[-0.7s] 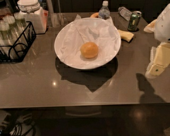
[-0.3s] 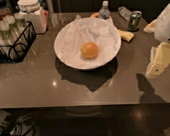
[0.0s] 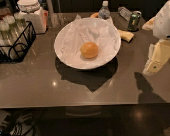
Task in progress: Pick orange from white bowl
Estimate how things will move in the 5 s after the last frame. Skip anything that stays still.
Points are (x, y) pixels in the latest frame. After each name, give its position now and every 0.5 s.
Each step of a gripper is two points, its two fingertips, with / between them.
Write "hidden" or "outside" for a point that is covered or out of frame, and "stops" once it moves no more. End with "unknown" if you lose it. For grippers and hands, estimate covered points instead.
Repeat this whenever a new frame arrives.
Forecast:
robot gripper: (148, 73)/(143, 28) (134, 62)/(129, 20) (124, 56)/(119, 18) (116, 55)/(112, 18) (108, 53)/(104, 19) (108, 53)/(104, 20) (102, 54)/(100, 22) (98, 54)/(96, 24) (94, 53)/(92, 27) (89, 55)/(86, 30) (83, 56)/(80, 32)

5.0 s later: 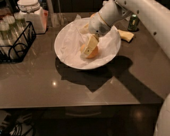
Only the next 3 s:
robot gripper: (83, 56)/(80, 32) (85, 57)/(82, 35) (87, 59)/(84, 39) (86, 59)/(83, 42) (84, 59)/(83, 45) (85, 57)/(84, 44) (86, 54)/(86, 41)

